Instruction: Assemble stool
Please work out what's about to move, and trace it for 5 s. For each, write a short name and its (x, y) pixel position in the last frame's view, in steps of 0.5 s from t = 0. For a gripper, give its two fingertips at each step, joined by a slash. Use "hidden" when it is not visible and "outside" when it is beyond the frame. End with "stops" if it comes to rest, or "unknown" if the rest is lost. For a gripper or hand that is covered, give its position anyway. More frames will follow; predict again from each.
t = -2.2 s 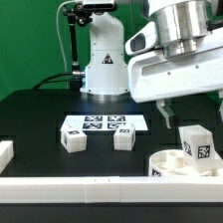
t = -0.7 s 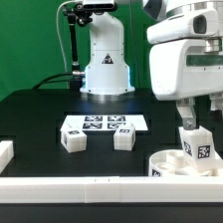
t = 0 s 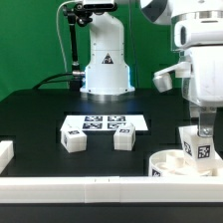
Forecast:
white stool leg: (198, 149) (197, 149) (197, 149) (196, 148) (197, 148) (198, 148) (200, 147) stops
gripper: (206, 135)/(198, 129) (213, 141)/(193, 133) (207, 139)/(196, 135) (203, 139)/(198, 135) (199, 139)/(204, 135) (196, 141)/(214, 138) (196, 140)/(218, 139) (191, 141)/(214, 140) (193, 140)/(212, 140) (194, 139)/(208, 140) (192, 139)/(211, 140)

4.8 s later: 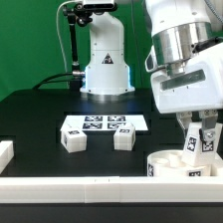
gripper: (195, 139)/(207, 140) (193, 128)/(220, 127) (187, 128)/outside (188, 127)/outside (189, 129)/outside (198, 128)/outside (211, 127)/outside (215, 128)/(217, 127) (215, 128)/(216, 126) outside/(221, 125) outside/(213, 126)

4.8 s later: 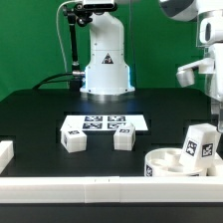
white stool leg: (200, 147) (200, 147) (201, 148) (202, 148) (203, 148) (200, 148) (197, 148) stops
gripper: outside/(220, 125) outside/(202, 128) (215, 138)/(190, 131) (209, 137)/(194, 133) (205, 135)/(198, 132) (200, 135)/(201, 131) (191, 135)/(201, 132) (187, 135)/(205, 133) (176, 134)/(209, 131) (140, 120)/(176, 119) (140, 120)/(176, 120)

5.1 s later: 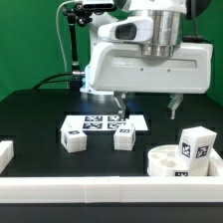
white stool leg: (125, 137) (125, 137) (125, 137) (125, 137) (125, 137) (125, 137) (125, 137) (125, 137) (124, 136) (123, 136) (123, 128)
gripper: (132, 119)/(169, 119) (105, 117)/(141, 118) (101, 117)/(137, 120) (99, 122)/(133, 126) (96, 128)/(129, 132) (98, 126)/(132, 126) (98, 127)/(131, 128) (107, 132)/(139, 133) (107, 140)/(139, 141) (112, 141)/(133, 142) (115, 130)/(133, 131)

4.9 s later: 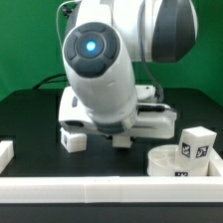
white stool leg: (196, 149) (196, 149) (196, 149) (196, 149) (196, 149) (196, 149) (196, 149) (196, 149) (196, 149) (194, 149) (191, 148)
white stool leg: (122, 135) (126, 101) (128, 103) (133, 101) (136, 107) (139, 113) (147, 117) (153, 122) (158, 126) (159, 130) (158, 132)
gripper: (114, 137)/(131, 138) (118, 106)/(136, 106) (117, 114)/(136, 114) (123, 101)/(144, 100) (121, 107)/(142, 106) (129, 104)/(152, 103) (141, 103)/(163, 103) (142, 104)/(164, 104) (150, 114)/(171, 114) (151, 117)/(172, 116) (148, 122)/(169, 121)

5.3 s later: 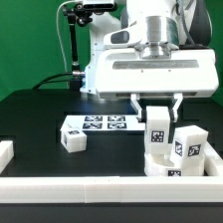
white stool leg: (189, 148) (190, 148) (190, 148) (190, 148) (190, 148) (190, 148) (190, 148) (190, 148) (189, 148) (184, 149) (176, 149)
round white stool seat: (174, 161) (175, 161) (175, 161) (175, 161) (175, 161) (175, 161) (175, 161) (175, 161) (174, 161) (172, 162) (169, 163)
white stool leg: (157, 133) (155, 133) (154, 133) (154, 133) (154, 133) (154, 133) (154, 133) (154, 133) (154, 133) (152, 132) (151, 131)
gripper: (148, 121)/(169, 121) (138, 123)/(177, 123) (126, 111)/(168, 109) (123, 110)/(165, 108) (125, 110)/(165, 108) (122, 111)/(162, 110) (141, 118)/(181, 117) (138, 118)/(178, 117) (130, 121)/(170, 121) (144, 121)/(159, 121) (152, 122)/(152, 122)

